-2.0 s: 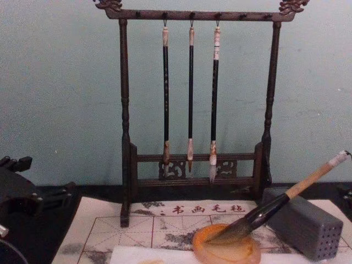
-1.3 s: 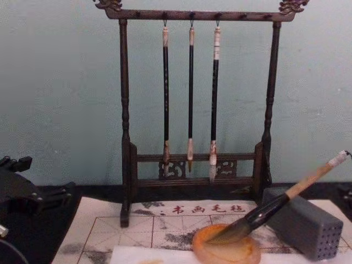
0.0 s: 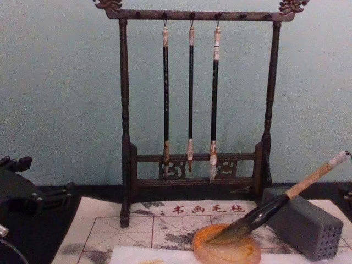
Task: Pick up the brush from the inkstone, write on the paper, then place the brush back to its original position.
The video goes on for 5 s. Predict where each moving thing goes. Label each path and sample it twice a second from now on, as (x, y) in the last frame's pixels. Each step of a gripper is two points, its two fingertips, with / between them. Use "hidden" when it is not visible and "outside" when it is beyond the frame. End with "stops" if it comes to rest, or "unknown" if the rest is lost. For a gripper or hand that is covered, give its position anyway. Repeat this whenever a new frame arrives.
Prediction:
right gripper: (339, 193)/(351, 217) (339, 193)/(351, 217) (339, 193)/(351, 217) (339, 193)/(351, 217) (335, 182)/(351, 209) (326, 167)/(351, 198) (313, 163)/(337, 195) (300, 160)/(322, 193) (290, 159)/(312, 192) (287, 160)/(307, 192) (287, 161)/(307, 193)

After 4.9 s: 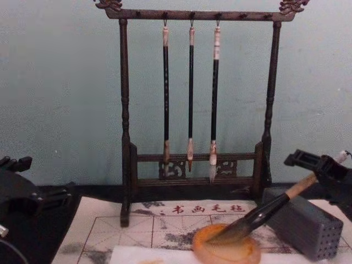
large calligraphy brush with wooden handle: (273, 202) (273, 202) (273, 202) (273, 202) (273, 201) (277, 191) (285, 177) (301, 170) (330, 172) (351, 182) (351, 190)
right gripper: (287, 161)/(307, 193) (288, 161)/(307, 193) (292, 168)/(304, 186) (296, 172)/(302, 179) (297, 172)/(302, 178) (297, 155)/(302, 161) (297, 134)/(302, 139) (307, 118)/(311, 122) (328, 116)/(332, 119) (351, 127)/(351, 130) (351, 138)/(351, 142)

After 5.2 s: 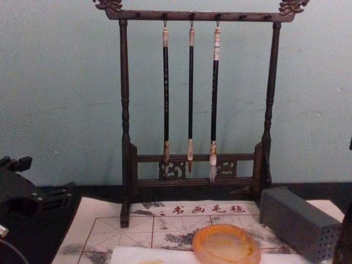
large calligraphy brush with wooden handle: (351, 194) (351, 199) (351, 204) (351, 206) (351, 209) (351, 209) (351, 204) (351, 189) (326, 182) (296, 176) (274, 176)
right gripper: (351, 143)/(351, 147) (347, 148)/(351, 152) (345, 152)/(350, 156) outside outside outside outside outside outside outside (296, 139)/(303, 145)

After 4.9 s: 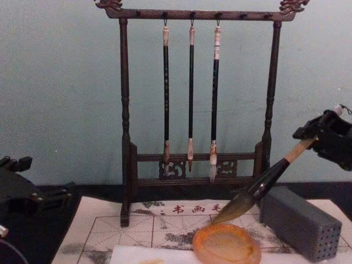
large calligraphy brush with wooden handle: (273, 172) (277, 185) (276, 192) (272, 197) (270, 200) (270, 202) (272, 204) stops
right gripper: (295, 135)/(301, 141) (299, 150)/(306, 156) (299, 159)/(305, 166) (294, 165)/(301, 171) (292, 169)/(299, 175) (292, 168)/(300, 178) (287, 161)/(304, 187) (285, 156)/(307, 192) (288, 157)/(312, 193) (309, 171)/(334, 205) (312, 193)/(341, 226)

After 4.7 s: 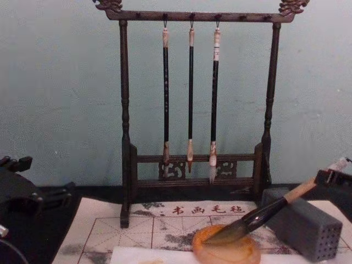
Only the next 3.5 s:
right gripper: (317, 177)/(342, 209) (309, 204)/(340, 237) (307, 215)/(340, 248) (306, 217)/(340, 251) stops

